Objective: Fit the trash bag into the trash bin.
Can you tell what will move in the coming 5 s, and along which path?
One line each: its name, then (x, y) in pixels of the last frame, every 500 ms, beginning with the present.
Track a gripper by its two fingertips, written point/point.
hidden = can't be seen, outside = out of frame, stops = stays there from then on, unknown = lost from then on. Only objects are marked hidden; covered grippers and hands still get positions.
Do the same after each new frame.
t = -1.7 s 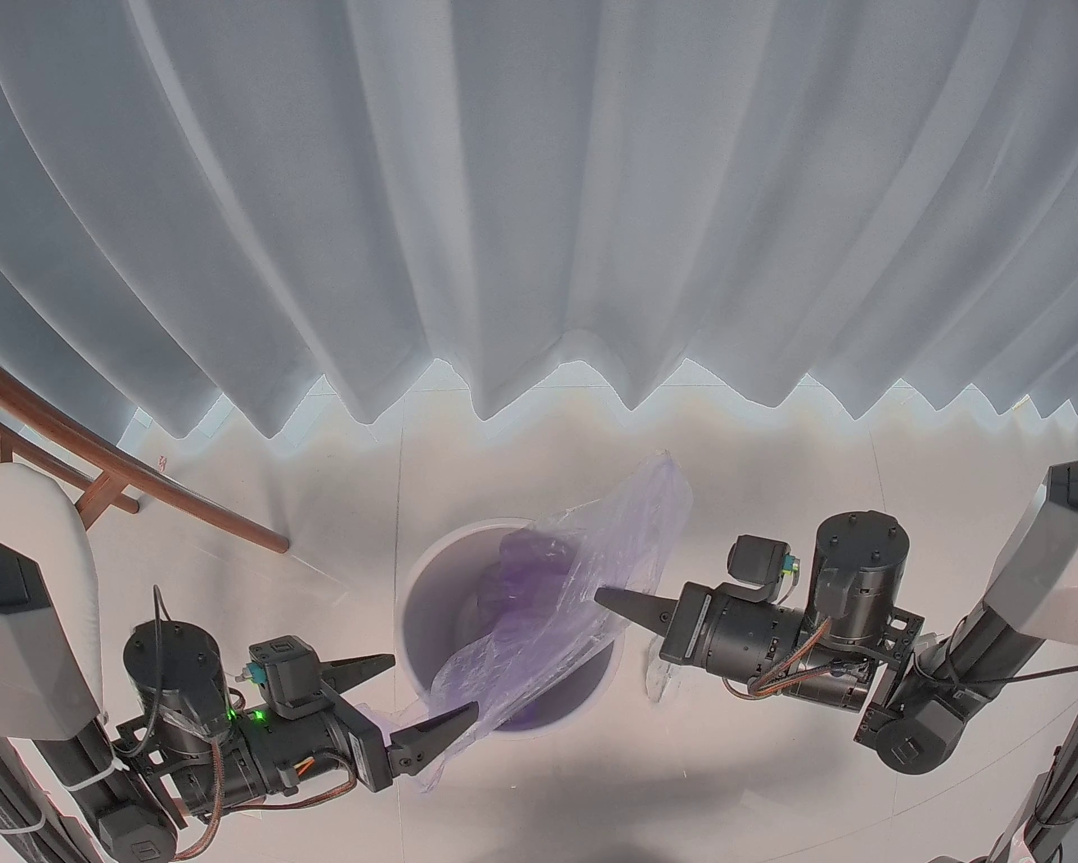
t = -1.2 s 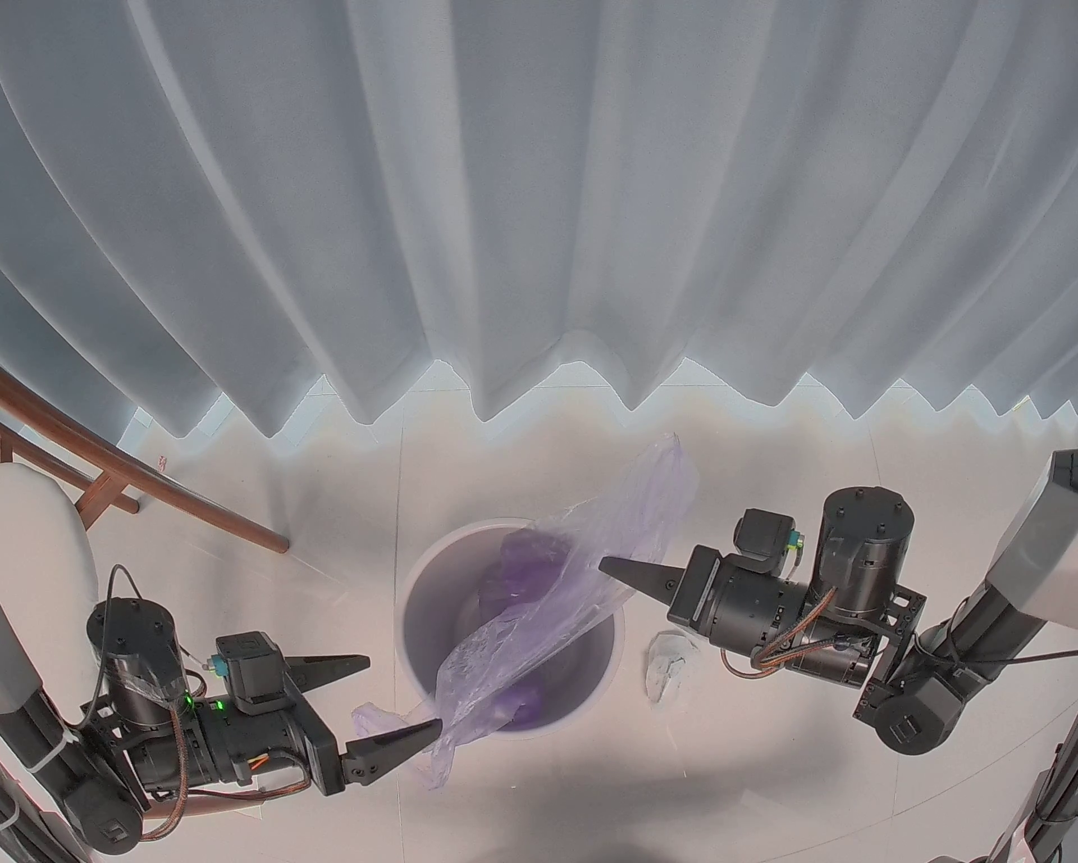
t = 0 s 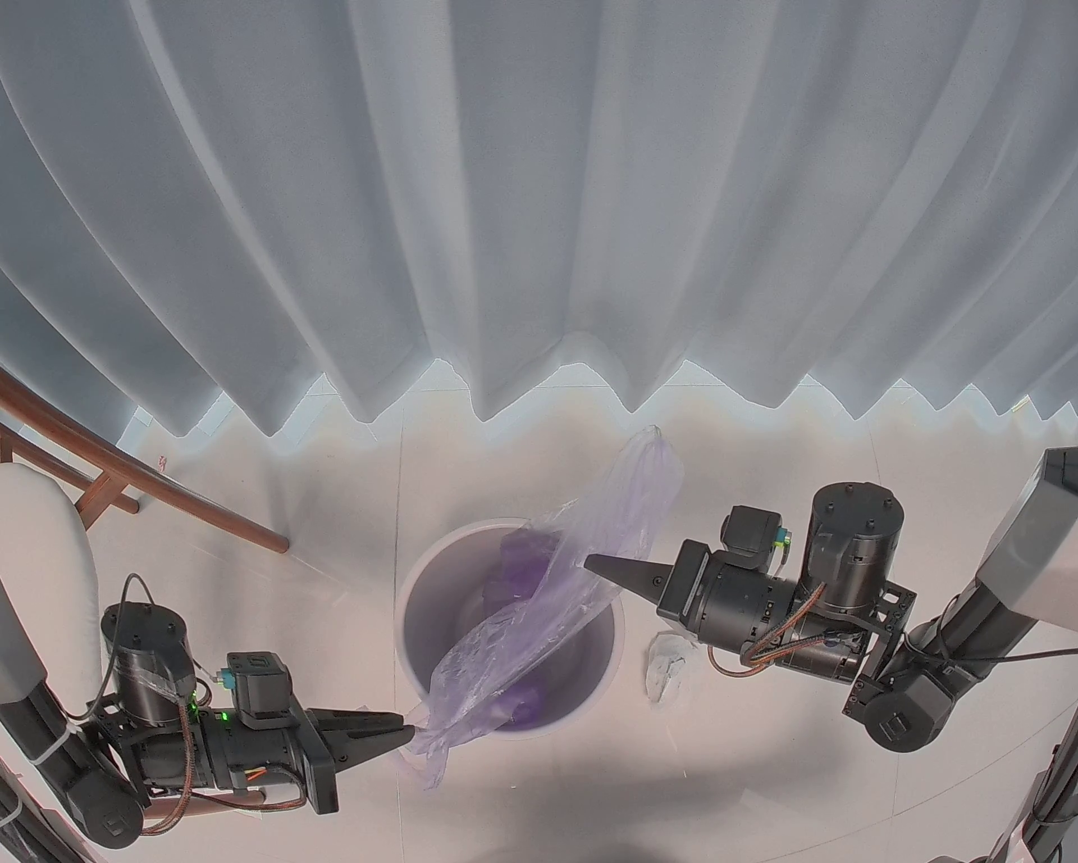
translucent purple trash bag: (539, 603) (539, 606) (536, 608) (534, 607) (535, 605) (534, 601) (530, 598) (527, 595) (529, 603) (526, 593) (515, 593)
robot's left gripper: (402, 723)/(409, 731) (394, 703)/(397, 706) (380, 697)/(434, 763) (405, 725)/(448, 781) (423, 729)/(426, 733) (404, 662)/(407, 664) (374, 567)/(377, 567) (371, 551)/(374, 551) (384, 574)/(387, 574) (369, 551)/(372, 551) (360, 535)/(363, 535)
robot's right gripper: (593, 567)/(596, 569) (595, 574)/(597, 576) (592, 576)/(594, 578) (586, 583)/(589, 585) (584, 582)/(587, 583) (591, 559)/(593, 561) (615, 548)/(617, 550) (632, 545)/(634, 547) (601, 562)/(636, 591) (602, 545)/(635, 569) (603, 555)/(635, 577)

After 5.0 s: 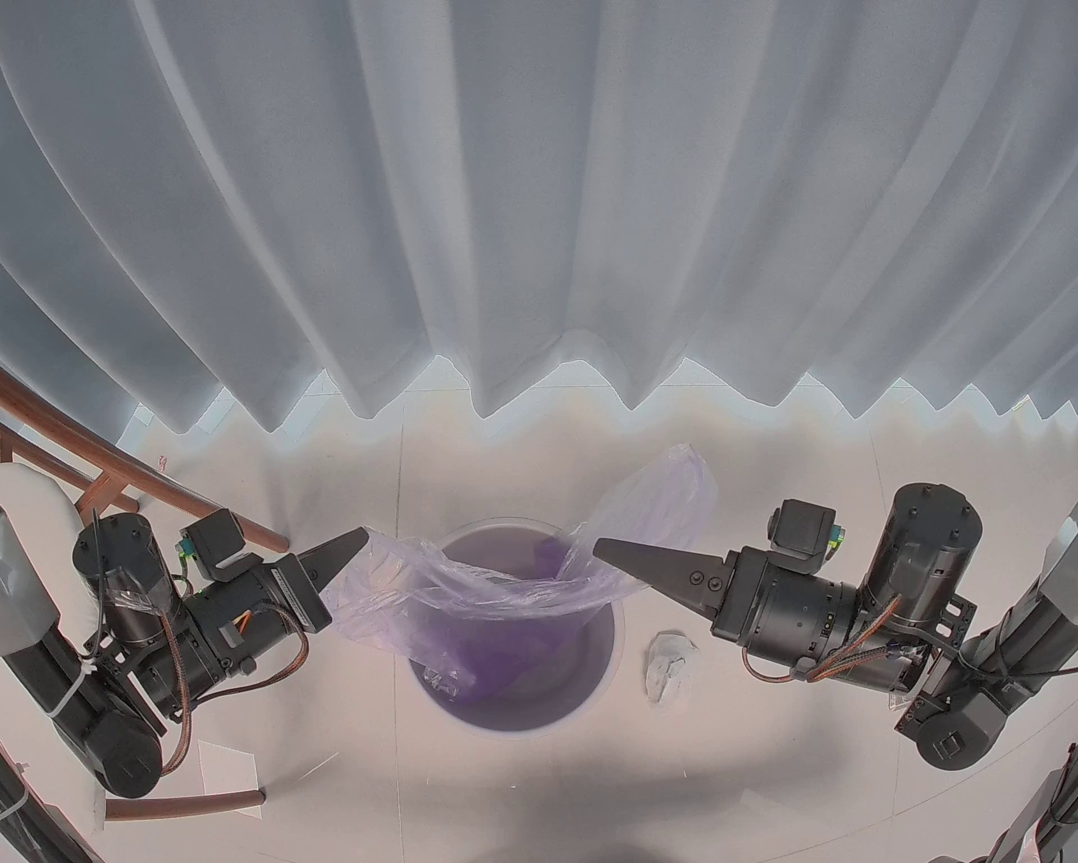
robot's left gripper: (360, 535)/(363, 535) (362, 537)/(365, 536) (362, 537)/(365, 536) (363, 535)/(366, 535) (361, 535)/(364, 534) (360, 533)/(363, 533) (359, 533)/(361, 532) (351, 522)/(353, 522) (355, 557)/(358, 556) (348, 625)/(352, 625) (373, 630)/(377, 629)
robot's right gripper: (603, 555)/(635, 577) (619, 557)/(620, 559) (634, 560)/(636, 563) (623, 577)/(626, 584) (635, 526)/(654, 611) (643, 504)/(657, 586) (644, 571)/(646, 575) (660, 479)/(661, 483) (633, 421)/(633, 425) (637, 471)/(637, 474) (641, 502)/(641, 505)

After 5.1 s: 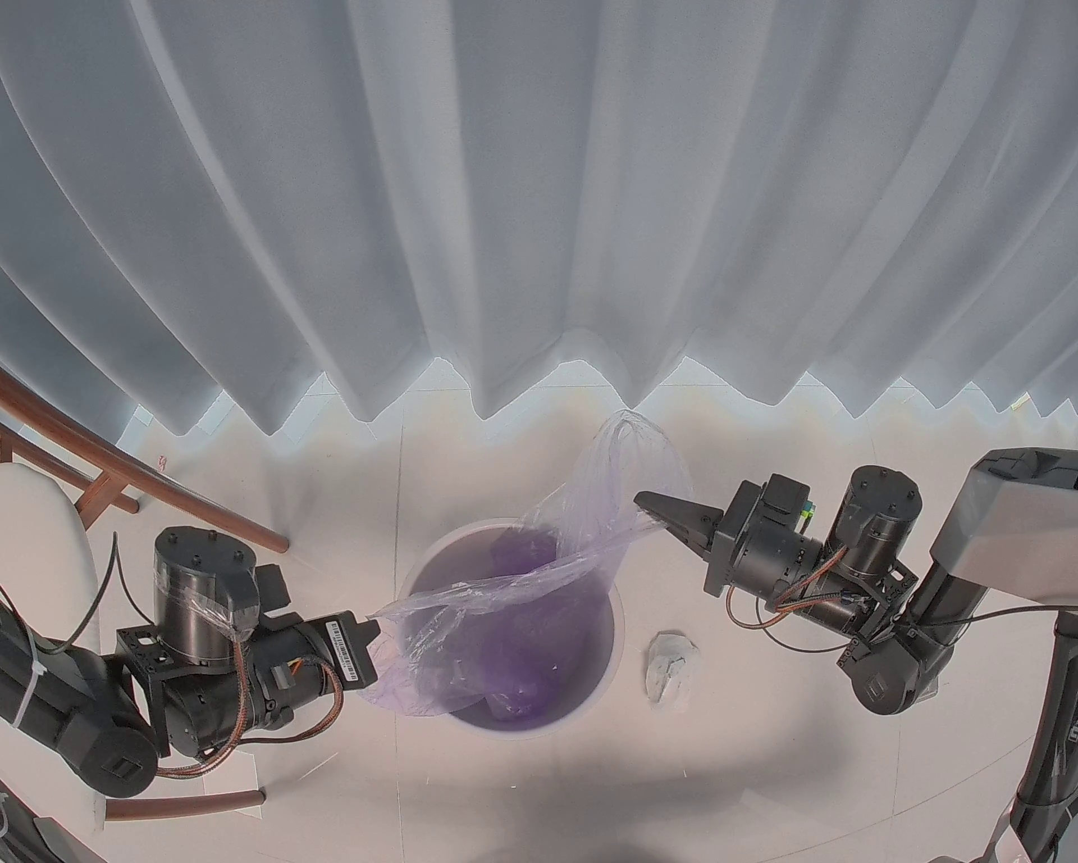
translucent purple trash bag: (531, 598) (531, 593) (529, 587) (521, 581) (513, 584) (511, 590) (509, 597) (518, 600) (526, 609) (524, 608) (520, 631)
robot's left gripper: (373, 627)/(377, 627) (365, 609)/(369, 608) (349, 600)/(353, 598) (314, 594)/(317, 592) (309, 599)/(313, 598) (305, 593)/(308, 592) (308, 593)/(312, 592) (311, 596)/(315, 595) (315, 606)/(318, 605) (307, 587)/(311, 587) (299, 579)/(303, 578)
robot's right gripper: (642, 504)/(642, 508) (652, 499)/(652, 503) (670, 496)/(670, 499) (698, 498)/(698, 502) (715, 504)/(714, 508) (711, 449)/(685, 540) (672, 488)/(654, 574) (732, 443)/(725, 524) (714, 486)/(749, 537) (677, 539)/(718, 582) (661, 595)/(708, 624)

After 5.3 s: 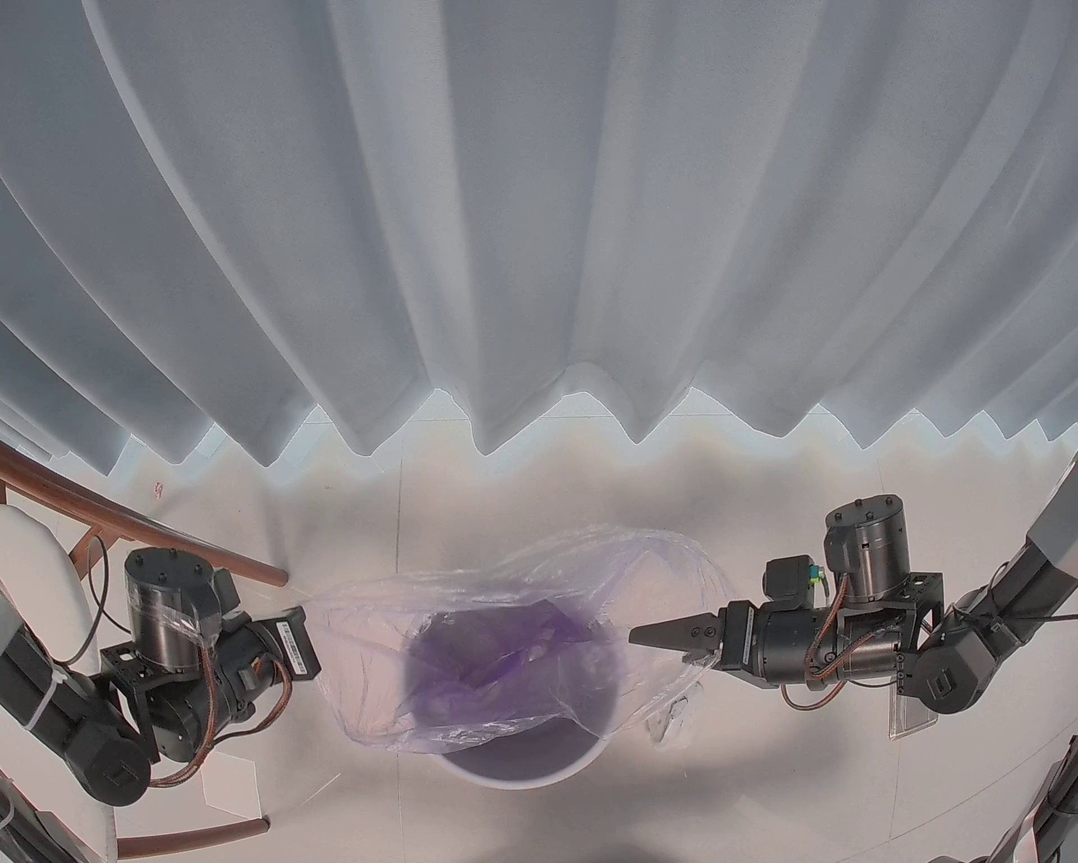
translucent purple trash bag: (519, 642) (532, 651) (529, 590) (529, 565) (522, 565) (524, 567) (527, 570) (529, 573) (526, 575) (522, 584) (521, 583)
robot's left gripper: (299, 615)/(303, 614) (327, 580)/(331, 579) (308, 575)/(312, 574) (308, 560)/(312, 560) (310, 571)/(314, 571) (329, 585)/(333, 584) (328, 602)/(332, 602) (321, 611)/(325, 611) (304, 615)/(308, 614) (306, 647)/(309, 646) (308, 637)/(312, 636)
robot's right gripper: (637, 643)/(688, 664) (630, 647)/(682, 668) (629, 647)/(681, 668) (607, 620)/(653, 657) (581, 552)/(626, 608) (565, 557)/(636, 573) (577, 594)/(651, 597) (590, 587)/(654, 601) (621, 601)/(667, 625) (631, 602)/(678, 618) (647, 555)/(663, 563)

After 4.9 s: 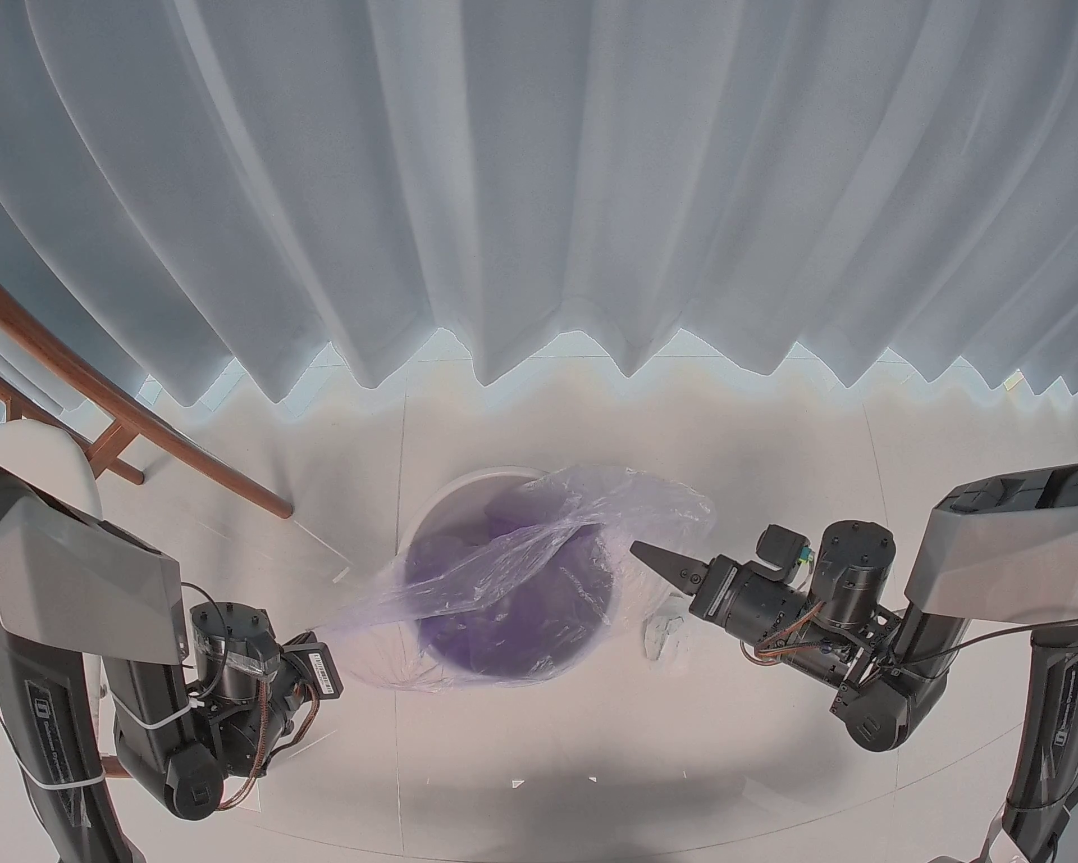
translucent purple trash bag: (522, 580) (518, 594) (511, 605) (507, 609) (511, 605) (515, 597) (517, 587) (517, 585) stops
robot's left gripper: (308, 638)/(311, 638) (307, 645)/(311, 645) (303, 679)/(307, 679) (296, 679)/(299, 679) (292, 637)/(295, 636) (283, 568)/(287, 567) (342, 574)/(345, 574) (338, 554)/(340, 552) (316, 616)/(319, 614) (344, 643)/(349, 643) (288, 619)/(365, 637)
robot's right gripper: (639, 551)/(672, 567) (655, 579)/(657, 580) (654, 633)/(657, 634) (657, 649)/(660, 649) (673, 606)/(676, 606) (673, 570)/(674, 571) (672, 551)/(673, 553) (673, 547)/(675, 549) (676, 545)/(677, 547) (676, 542)/(678, 544) (678, 535)/(679, 537)

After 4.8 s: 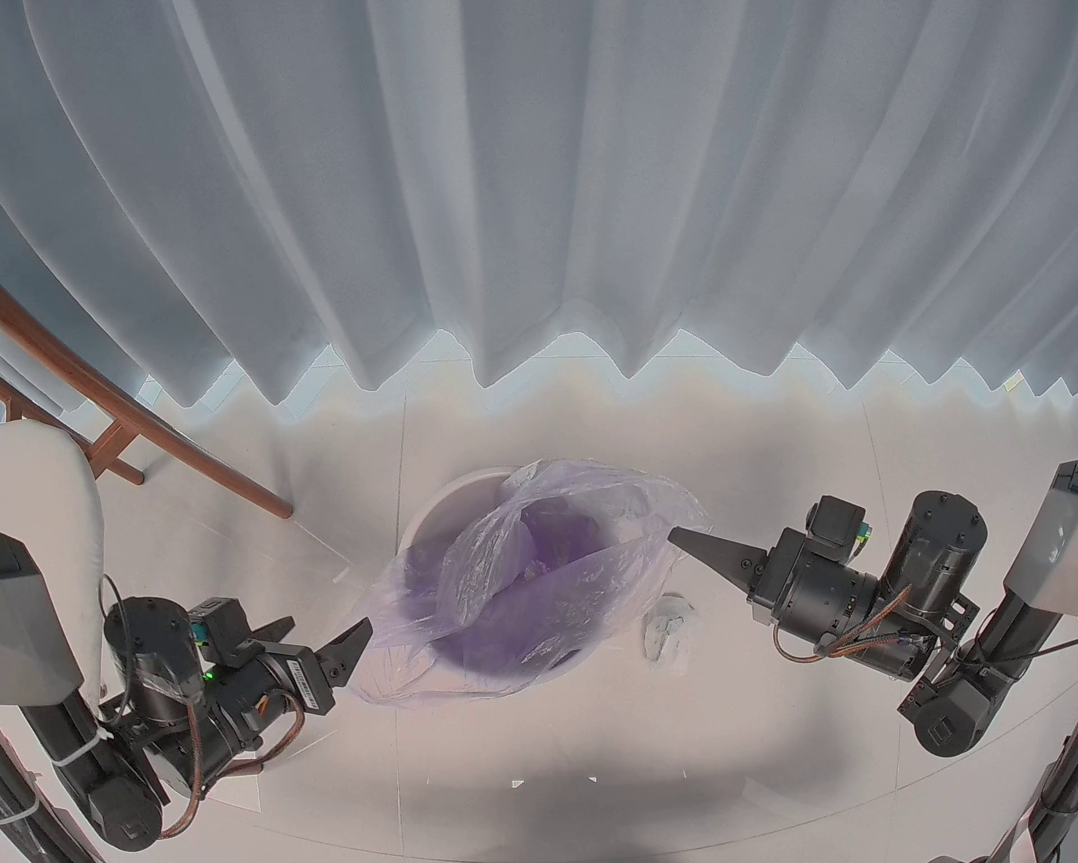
translucent purple trash bag: (517, 581) (520, 571) (523, 564) (524, 562) (524, 556) (522, 558) (520, 559) (519, 556) stops
robot's left gripper: (291, 621)/(366, 627) (306, 658)/(376, 691) (309, 670)/(376, 696) (325, 653)/(390, 658) (334, 633)/(386, 638) (347, 655)/(351, 656) (325, 630)/(394, 640) (424, 727)/(489, 703) (403, 715)/(444, 658) (390, 713)/(429, 656) (360, 684)/(390, 624)
robot's right gripper: (677, 541)/(678, 543) (687, 499)/(688, 502) stops

